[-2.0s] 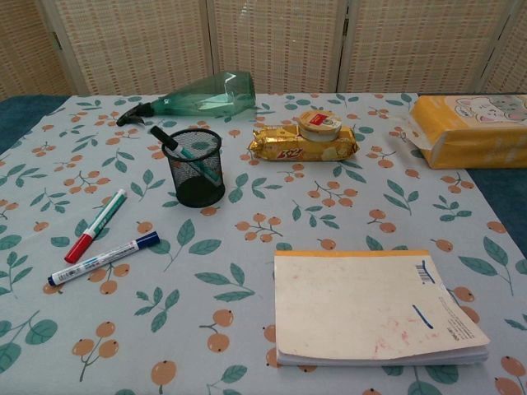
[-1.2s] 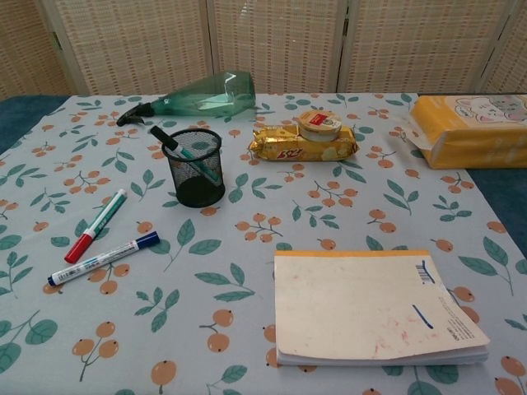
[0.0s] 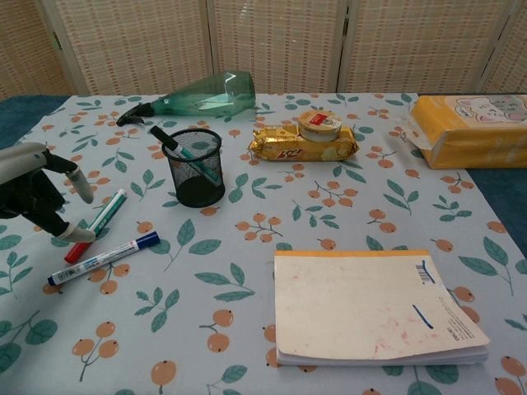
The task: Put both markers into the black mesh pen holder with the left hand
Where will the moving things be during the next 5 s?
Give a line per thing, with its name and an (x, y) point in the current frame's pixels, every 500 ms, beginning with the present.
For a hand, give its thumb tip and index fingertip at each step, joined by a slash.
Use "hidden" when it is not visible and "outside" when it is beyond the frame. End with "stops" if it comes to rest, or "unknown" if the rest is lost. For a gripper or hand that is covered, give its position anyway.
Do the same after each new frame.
white marker with blue cap: (104, 258) (104, 258) (104, 258) (100, 254) (98, 254) (102, 248) (100, 246) (96, 245) (93, 245) (112, 176) (155, 70)
teal marker with red cap: (95, 226) (95, 226) (95, 226) (95, 226) (95, 226) (93, 226) (91, 225) (89, 225) (81, 221) stops
left robot hand: (92, 237)/(89, 200) (124, 249)/(118, 218) (130, 255)/(125, 229) (125, 247)/(121, 234) (125, 248)/(120, 237) (123, 243)/(122, 226) (118, 242)/(120, 221) (114, 243)/(115, 225) (113, 247)/(110, 230) (130, 174)/(127, 158) (169, 62)/(160, 48)

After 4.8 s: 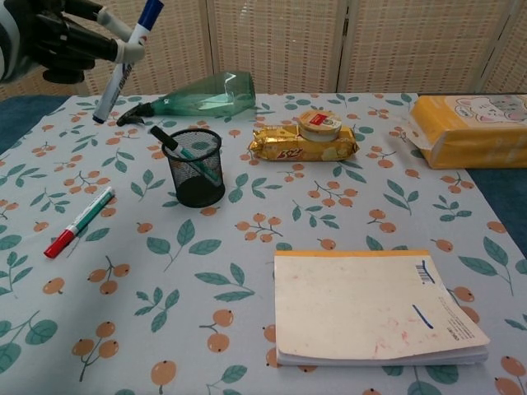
white marker with blue cap: (127, 62) (198, 82) (206, 89) (199, 104) (191, 139) (202, 160) stops
left robot hand: (142, 53)/(132, 38) (211, 77)/(203, 63) (218, 84)/(209, 72) (209, 100)/(200, 88) (203, 119)/(186, 90) (180, 123)/(164, 65) (87, 156)/(80, 107) (60, 186)/(58, 163) (91, 206)/(89, 190) (91, 212)/(87, 197) (90, 219)/(86, 205)

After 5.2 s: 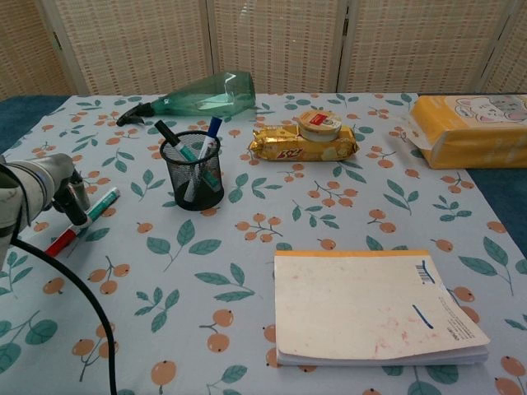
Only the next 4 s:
teal marker with red cap: (82, 223) (81, 223) (84, 222) (106, 151) (140, 48) (226, 92) (222, 100) (207, 102) (200, 132)
left robot hand: (90, 221)/(86, 207) (89, 225)/(84, 211) (93, 227)/(88, 211) (114, 157)/(108, 143) (151, 50)/(136, 38) (236, 100)/(225, 86) (231, 107)/(219, 92) (215, 110)/(204, 95) (209, 120)/(192, 86)

